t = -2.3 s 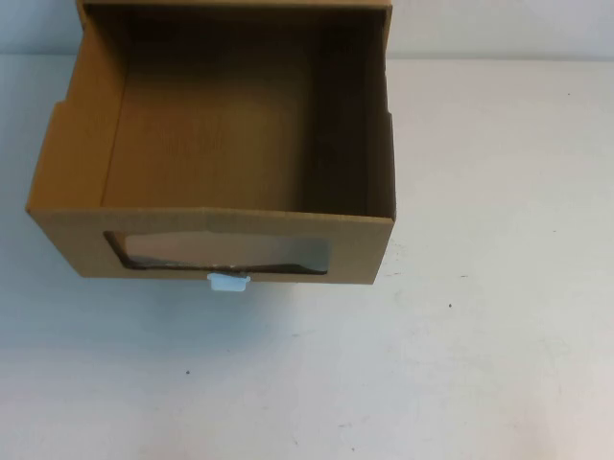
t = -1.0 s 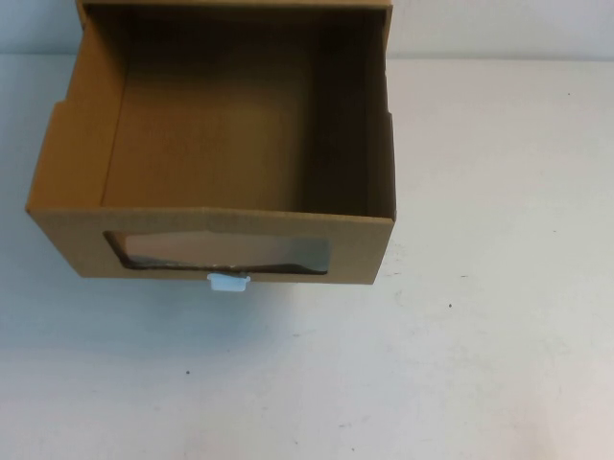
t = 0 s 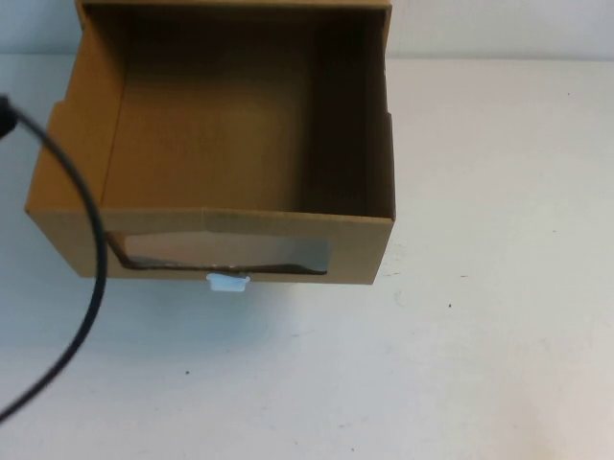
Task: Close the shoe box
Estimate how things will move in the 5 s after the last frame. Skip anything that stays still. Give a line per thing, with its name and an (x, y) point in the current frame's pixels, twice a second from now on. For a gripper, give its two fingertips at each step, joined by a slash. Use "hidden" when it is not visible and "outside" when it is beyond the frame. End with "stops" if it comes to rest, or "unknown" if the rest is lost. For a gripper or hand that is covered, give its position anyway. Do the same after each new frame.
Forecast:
brown cardboard shoe box drawer with window: (219, 149) (219, 149) (220, 151) (220, 151) (220, 151) (220, 151) (220, 151) (220, 144) (225, 125) (233, 103) (237, 93)
robot's left gripper: (11, 132)/(11, 132) outside outside outside outside outside stops
robot's right gripper: outside outside outside outside outside (483, 280)/(483, 280) (267, 255)/(268, 255) (207, 221)/(207, 221) (226, 149)/(226, 149) (241, 92)/(241, 92) (232, 67)/(232, 67)

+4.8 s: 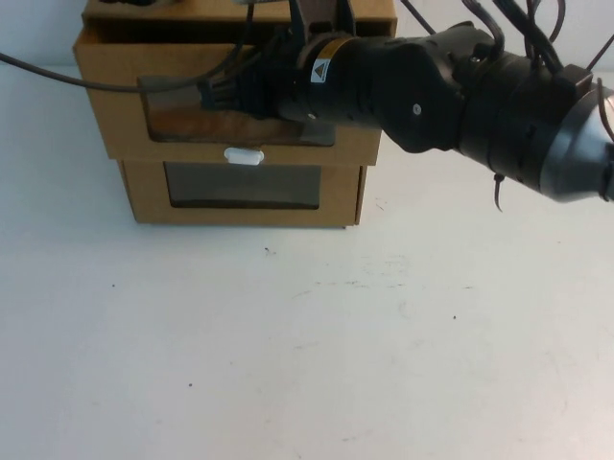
brown cardboard shoe box drawer with window: (236, 94) (238, 91) (247, 83) (240, 76) (238, 69) stops
robot's right gripper: (238, 75)/(238, 75) (234, 63)/(234, 63) (244, 40)/(244, 40) (237, 33)/(237, 33) (248, 31)/(248, 31) (285, 12)/(285, 12) (525, 80)/(525, 80) outside outside outside outside

